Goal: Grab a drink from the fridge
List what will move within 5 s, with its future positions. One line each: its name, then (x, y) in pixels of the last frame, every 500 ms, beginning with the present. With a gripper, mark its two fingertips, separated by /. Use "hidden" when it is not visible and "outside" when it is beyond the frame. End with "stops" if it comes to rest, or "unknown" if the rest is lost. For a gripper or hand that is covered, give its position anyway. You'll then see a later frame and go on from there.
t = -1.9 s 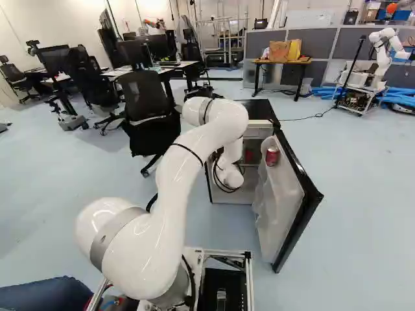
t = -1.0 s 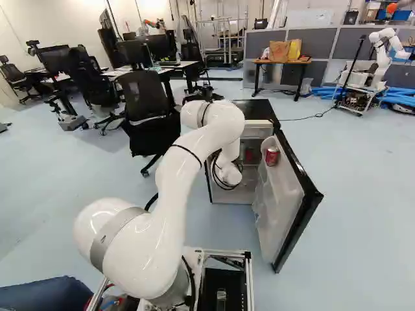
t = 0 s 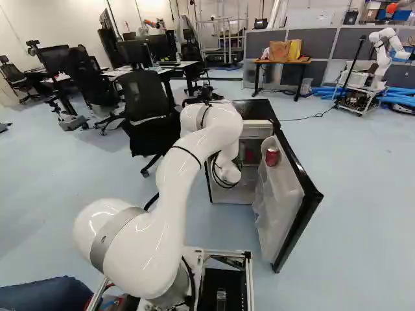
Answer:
red soda can: hidden hidden hidden hidden hidden hidden hidden (237, 162) (237, 157) (237, 152) (237, 146)
robot gripper: (226, 154)/(240, 154) (228, 154)/(238, 154) (229, 154)/(238, 154) (230, 155)/(239, 155) (231, 156)/(241, 156) (232, 158)/(242, 158) (230, 160)/(241, 160) (231, 161)/(243, 161) (231, 157)/(244, 157) (231, 151)/(244, 151) (230, 145)/(244, 145)

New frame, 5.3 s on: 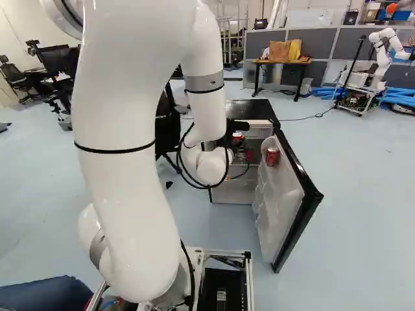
red soda can: (237, 143) (237, 137) (237, 133) (237, 129) (237, 125) (237, 121) (237, 119) (237, 116) (237, 113) stops
small mobile robot with grey base: (65, 107) hidden hidden hidden hidden hidden hidden hidden hidden hidden (49, 111)
robot gripper: (230, 142)/(244, 142) (230, 137)/(244, 137) (230, 133)/(244, 133) (230, 129)/(244, 129) (230, 124)/(244, 124) (230, 120)/(244, 120) (230, 116)/(244, 116) (230, 113)/(245, 113) (231, 109)/(245, 109) stops

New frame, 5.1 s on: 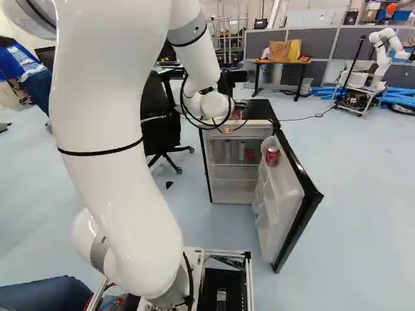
small mobile robot with grey base: (49, 111) (40, 114) (34, 116) (34, 116) (31, 117) (21, 120) (12, 124) (9, 125) hidden hidden hidden
robot gripper: (230, 108)/(244, 108) (229, 107)/(243, 107) (229, 106)/(242, 106) (228, 106)/(241, 106) (227, 106)/(241, 106) (223, 106)/(244, 106) (223, 106)/(246, 106) (223, 108)/(246, 108) (224, 111)/(248, 111) (234, 115)/(255, 117) (250, 119)/(265, 122)

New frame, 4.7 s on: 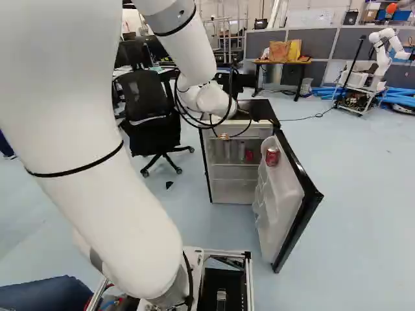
robot gripper: (240, 117)/(259, 119) (255, 120)/(269, 123) (267, 124)/(277, 129) (275, 130)/(283, 134) (280, 137)/(287, 141) (290, 143)/(296, 146) (300, 148)/(304, 150) (309, 151)/(312, 153) (317, 156)/(320, 157) (318, 162)/(322, 163) (316, 167)/(320, 169)

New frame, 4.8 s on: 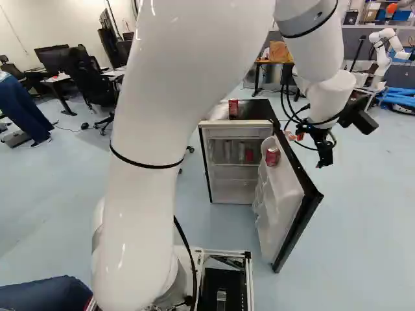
black mini fridge door: (285, 196) (285, 196) (285, 196) (285, 196) (282, 196) (271, 197) (262, 196) (254, 193) (248, 190) (245, 187) (242, 184)
robot gripper: (316, 166)/(320, 167) (315, 169)/(319, 171) (313, 172)/(317, 174) (310, 172)/(314, 174) (307, 172)/(310, 174) (303, 172)/(306, 174) (298, 172)/(302, 174) (293, 173)/(297, 174) (286, 174)/(290, 175) (278, 174)/(282, 176) (268, 175)/(272, 176)

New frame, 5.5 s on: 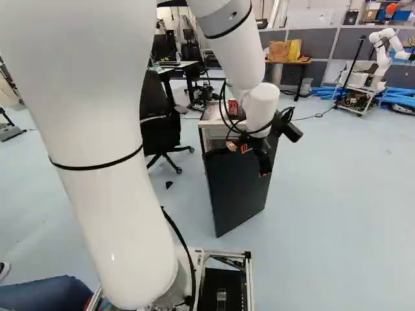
black mini fridge door: (240, 181) (239, 179) (238, 176) (238, 174) (237, 172) (237, 170) (237, 169) stops
robot gripper: (259, 175)/(263, 176) (249, 174)/(253, 175) (241, 171)/(245, 172) (236, 168)/(240, 169) (234, 165)/(238, 166) (234, 162)/(238, 163) (234, 159)/(238, 159) (235, 155)/(238, 155) (235, 151)/(239, 152) (236, 149)/(239, 149) (237, 147)/(240, 147)

